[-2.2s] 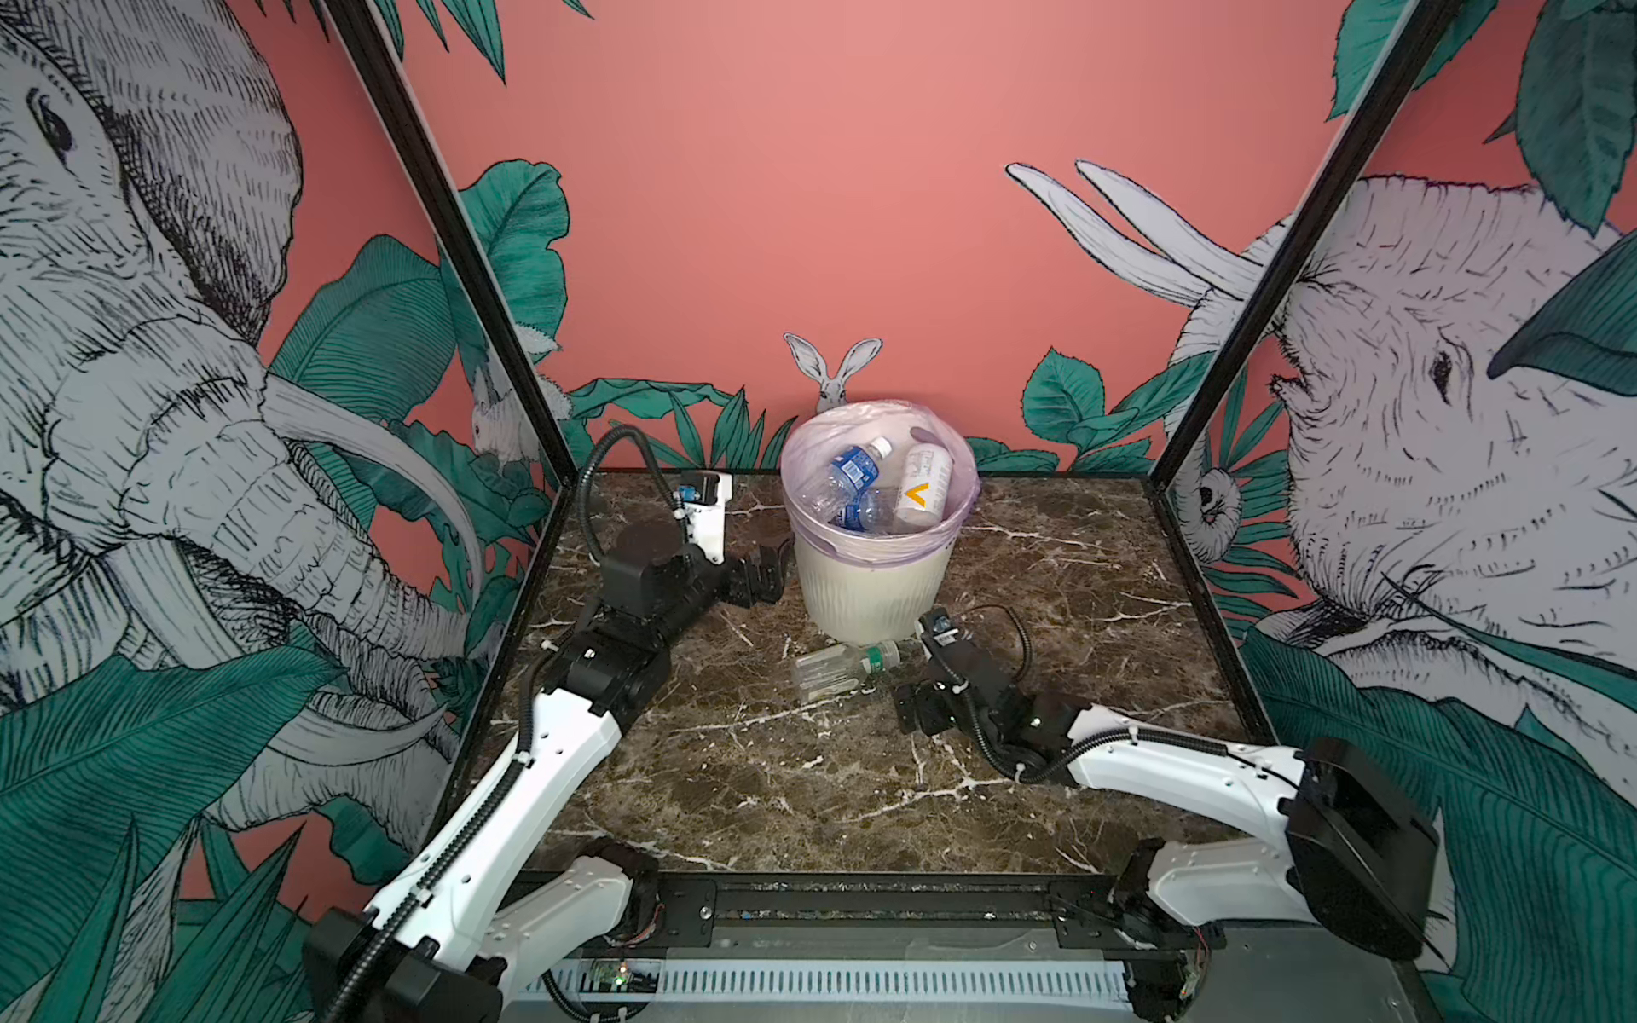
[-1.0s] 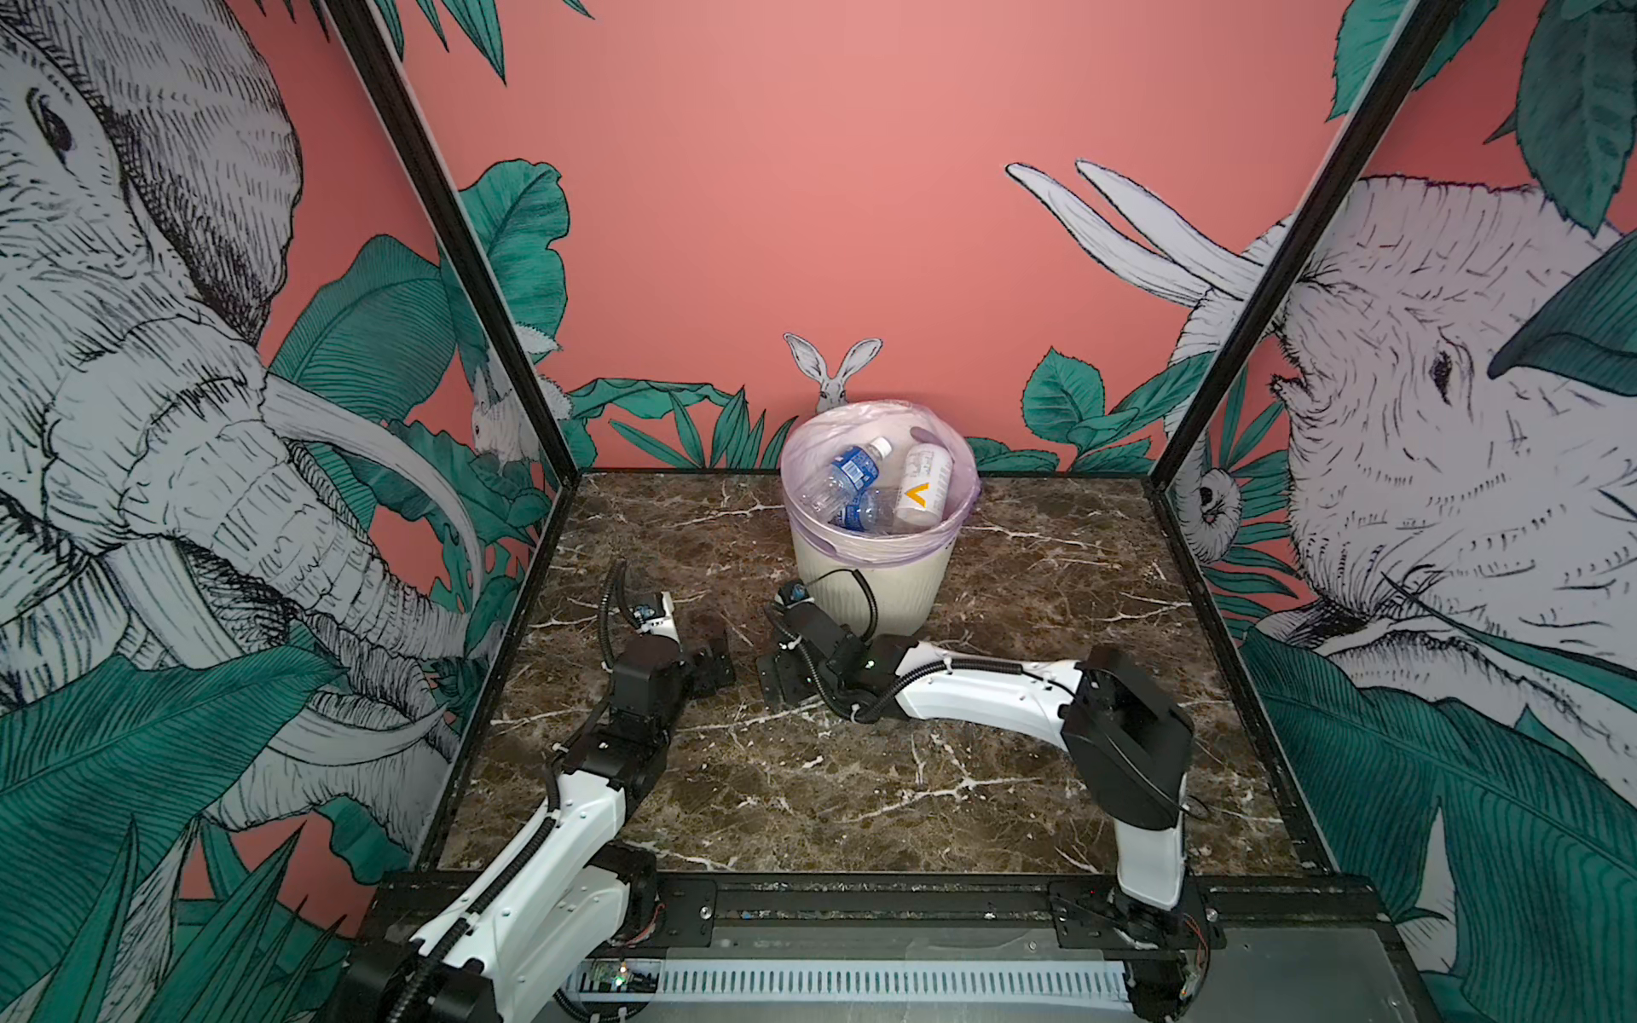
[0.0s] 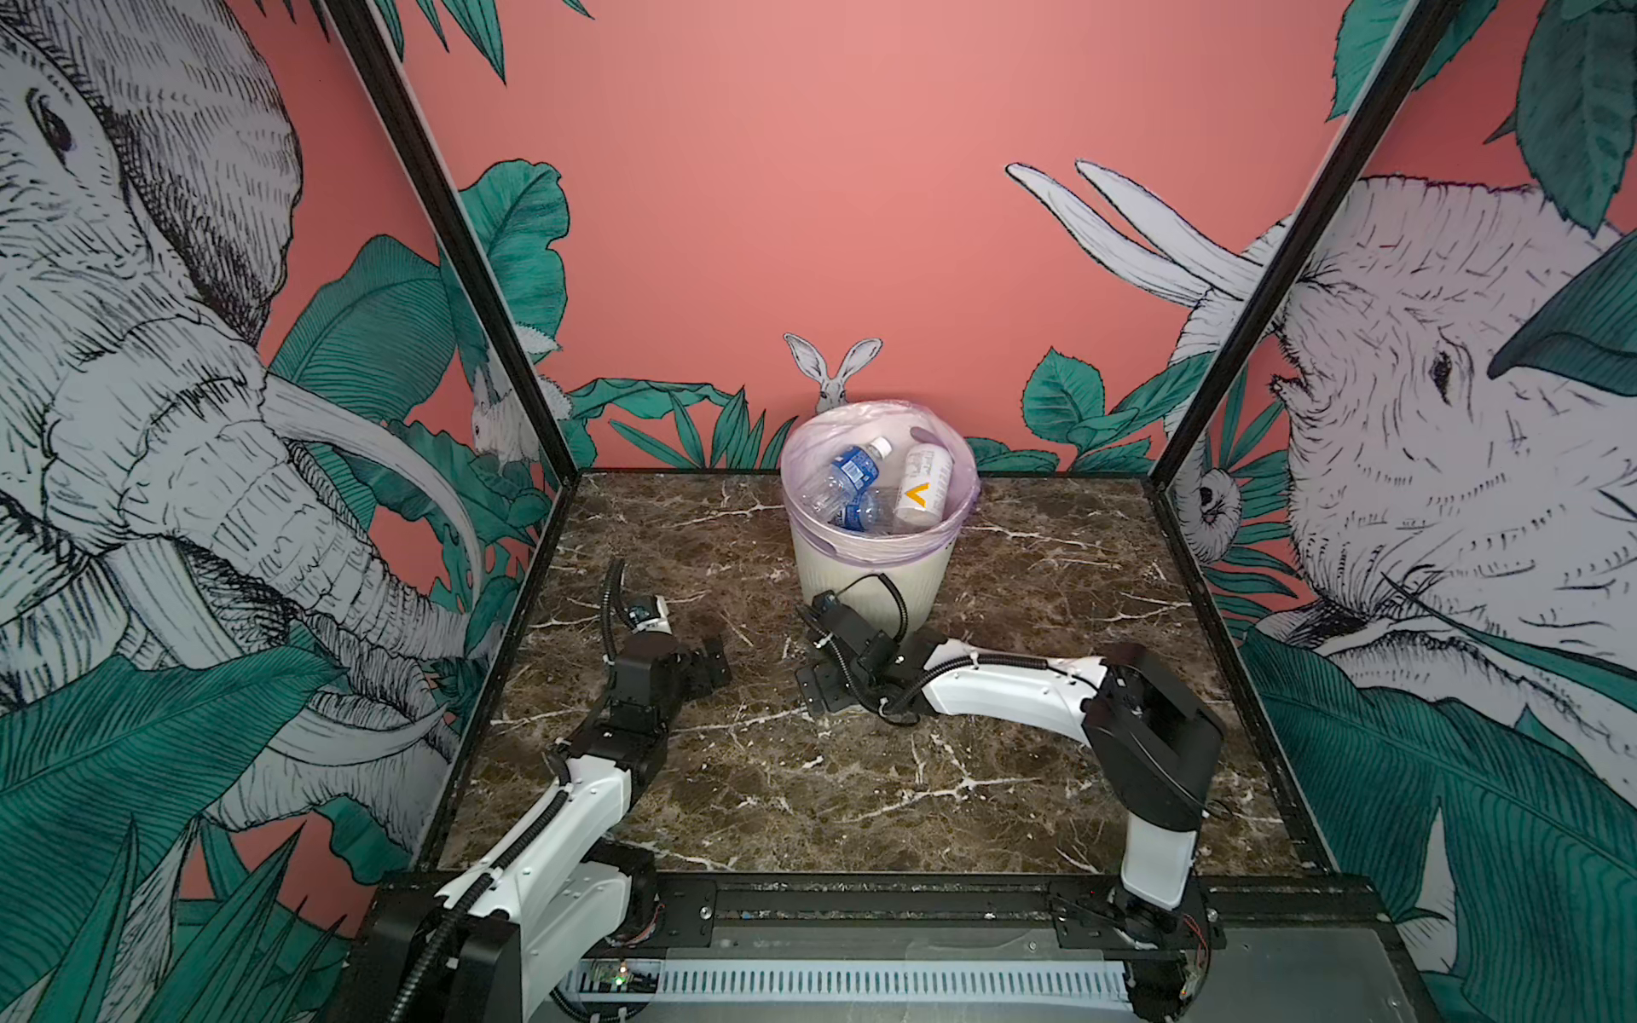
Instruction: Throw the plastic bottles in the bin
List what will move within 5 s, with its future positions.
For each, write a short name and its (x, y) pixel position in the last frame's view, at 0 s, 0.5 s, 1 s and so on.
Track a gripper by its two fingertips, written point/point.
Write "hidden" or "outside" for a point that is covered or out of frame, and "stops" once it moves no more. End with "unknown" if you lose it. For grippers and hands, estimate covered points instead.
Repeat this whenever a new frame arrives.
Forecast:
clear bottle with green cap: hidden hidden (864, 673) (862, 677) (862, 683) (863, 689) (868, 697) (890, 713) (944, 702) (1000, 670) (983, 594)
left gripper: (721, 642)/(729, 678) (726, 642)/(734, 678) (732, 644)/(737, 680) (734, 647)/(739, 682) (734, 647)/(739, 683) (735, 647)/(740, 683) (737, 647)/(742, 682) (741, 644)/(743, 680) (748, 641)/(748, 679) stops
right gripper: (811, 711)/(795, 670) (844, 711)/(829, 673) (864, 731)/(847, 693) (860, 738)/(840, 699) (854, 731)/(834, 694) (850, 725)/(829, 689) (855, 731)/(836, 696) (882, 743)/(868, 707) (944, 747)/(932, 705) (992, 729)/(971, 676) (970, 625)/(952, 572)

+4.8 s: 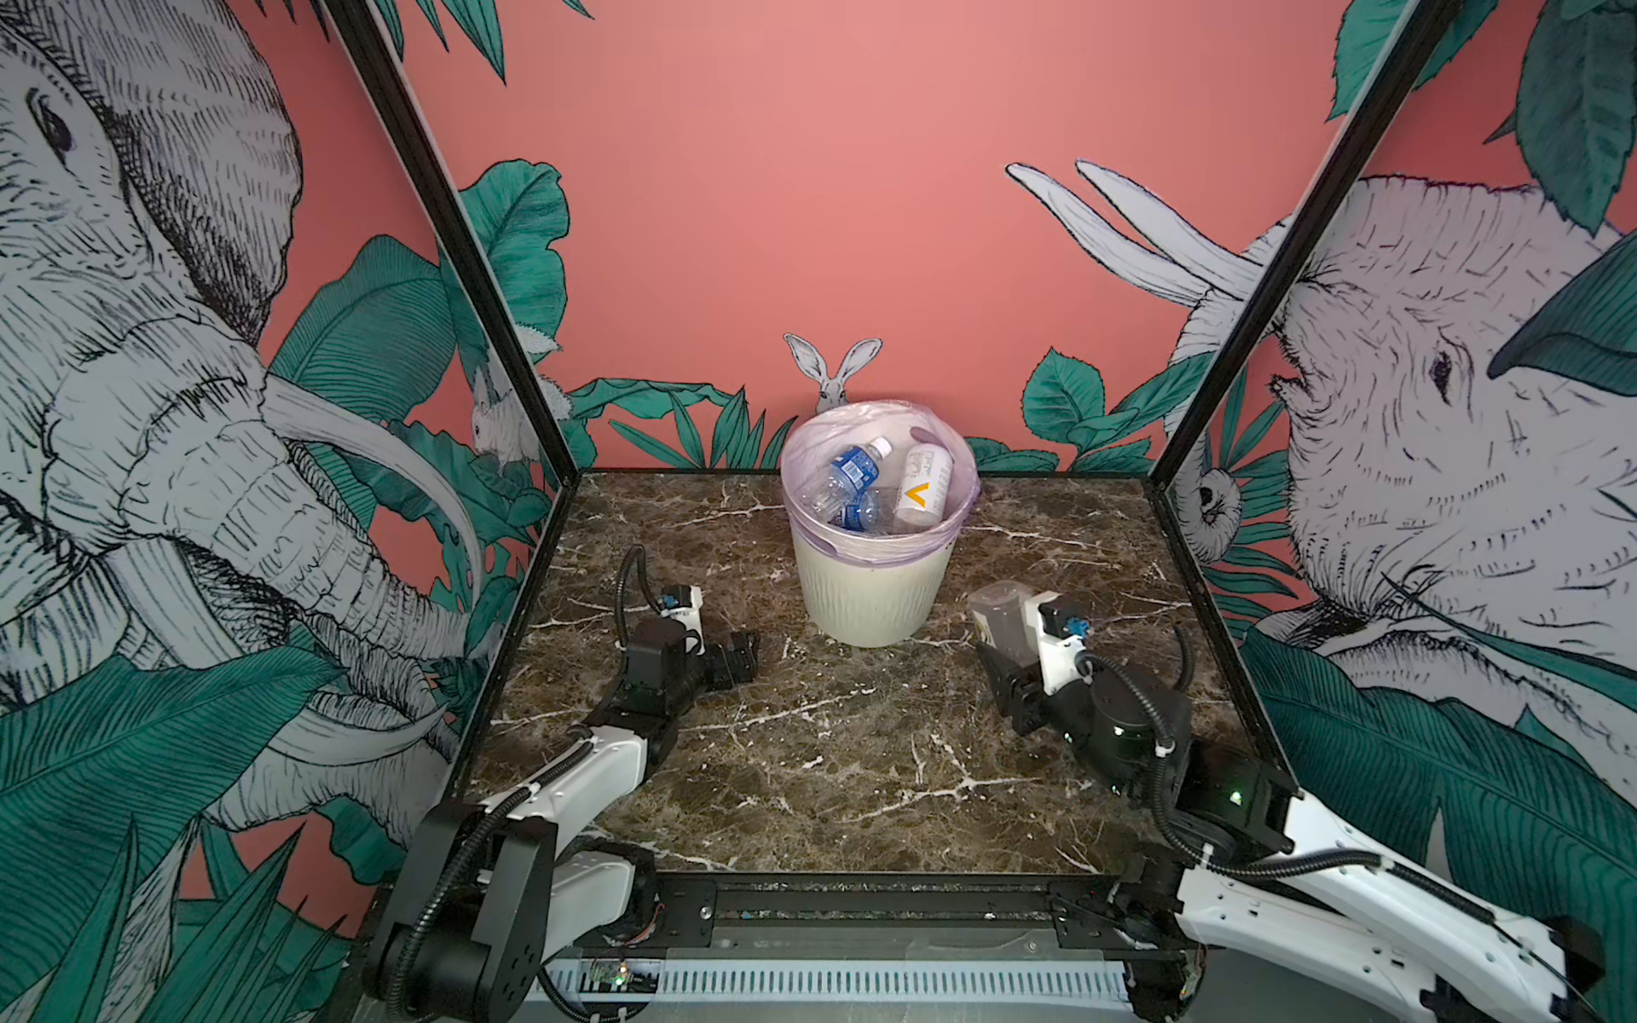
clear bottle with green cap: (1018, 644) (914, 493) (926, 483) stops
white bottle with yellow logo: (923, 483) (923, 483) (895, 501) stops
left gripper: (757, 634)/(754, 675) (759, 639)/(757, 677) (760, 637)/(757, 675) (751, 633)/(749, 675) (729, 628)/(733, 671) (718, 616)/(721, 658) (712, 625)/(710, 661) stops
right gripper: (1008, 706)/(985, 652) (895, 465)/(887, 413) (898, 455)/(890, 402) (983, 509)/(980, 461) (1045, 572)/(1045, 530) (1046, 620)/(1050, 582) (1046, 636)/(1047, 597) (1044, 641)/(1046, 603) (1039, 649)/(1042, 612) stops

